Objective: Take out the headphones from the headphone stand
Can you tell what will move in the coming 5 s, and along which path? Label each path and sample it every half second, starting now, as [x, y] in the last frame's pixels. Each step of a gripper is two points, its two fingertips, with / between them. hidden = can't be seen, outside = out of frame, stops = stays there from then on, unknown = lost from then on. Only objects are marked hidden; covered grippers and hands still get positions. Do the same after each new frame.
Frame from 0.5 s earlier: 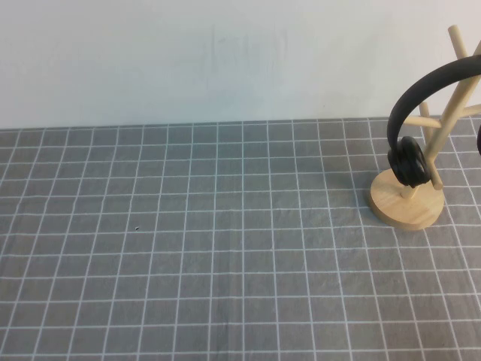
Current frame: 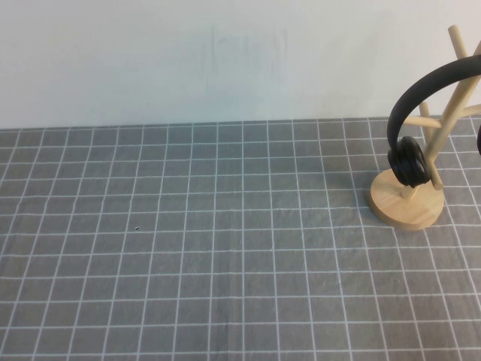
black headphones: [437, 120] [437, 120] [437, 120] [437, 120] [437, 120] [437, 120] [437, 120] [443, 113] [451, 102] [428, 184] [413, 297]

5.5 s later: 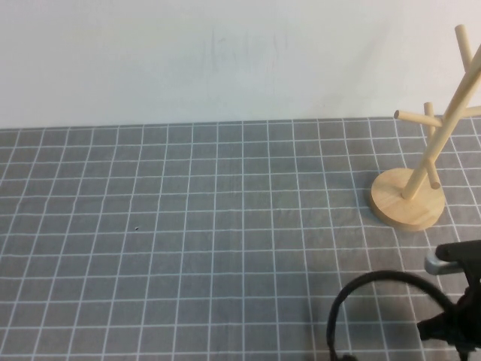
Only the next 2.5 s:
black robot gripper: [420, 329]/[451, 342] [427, 283]/[454, 307] outside outside outside outside

